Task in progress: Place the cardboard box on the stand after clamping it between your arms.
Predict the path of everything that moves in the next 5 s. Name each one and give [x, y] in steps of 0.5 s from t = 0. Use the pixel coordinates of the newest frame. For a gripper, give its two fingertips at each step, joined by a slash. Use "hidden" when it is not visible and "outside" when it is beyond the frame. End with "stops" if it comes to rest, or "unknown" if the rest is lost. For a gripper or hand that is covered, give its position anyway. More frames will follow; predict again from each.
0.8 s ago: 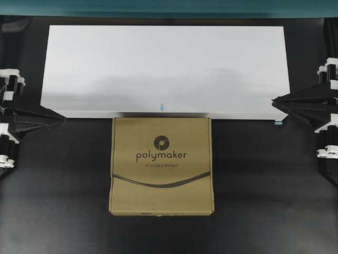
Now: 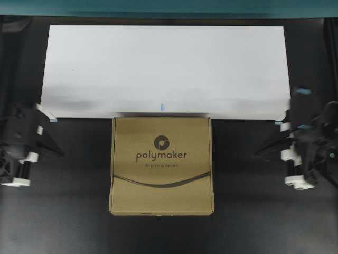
brown cardboard box: [162, 167] [162, 167] [161, 167] [158, 167] [157, 164] [157, 156] [159, 136] [164, 103] [163, 79] [163, 62] [163, 60]
robot's left gripper: [70, 151]/[69, 155] [85, 144]/[81, 178] [108, 156]/[105, 187] [120, 159]/[116, 190] [125, 159]/[121, 191] [118, 143]/[115, 179] [120, 123]/[118, 158] [126, 93]/[126, 127] [124, 60]/[128, 92] [118, 38]/[124, 68] [119, 42]/[126, 72]
robot's right gripper: [252, 160]/[252, 155] [237, 182]/[238, 152] [219, 189]/[220, 157] [198, 191]/[198, 159] [199, 191]/[199, 159] [205, 183]/[205, 145] [204, 165]/[205, 129] [204, 132]/[204, 98] [203, 99]/[205, 66] [199, 83]/[202, 52] [203, 80]/[207, 49]

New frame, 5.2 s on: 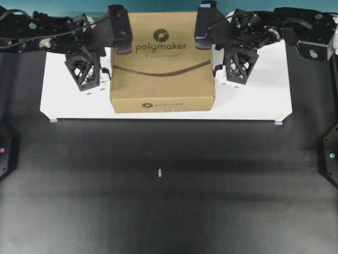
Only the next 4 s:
robot's left gripper: [114, 48]/[121, 78] [104, 37]/[112, 68] [69, 37]/[78, 74] [28, 58]/[34, 100] [24, 78]/[24, 121] [24, 78]/[24, 120] [27, 79]/[27, 121] [32, 80]/[32, 122] [34, 82]/[33, 124]
robot's right gripper: [203, 79]/[207, 48] [216, 76]/[223, 45] [231, 86]/[241, 52] [266, 100]/[273, 61] [299, 121]/[299, 80] [299, 122]/[299, 82] [303, 121]/[302, 81] [301, 123]/[300, 84] [299, 125]/[299, 86]

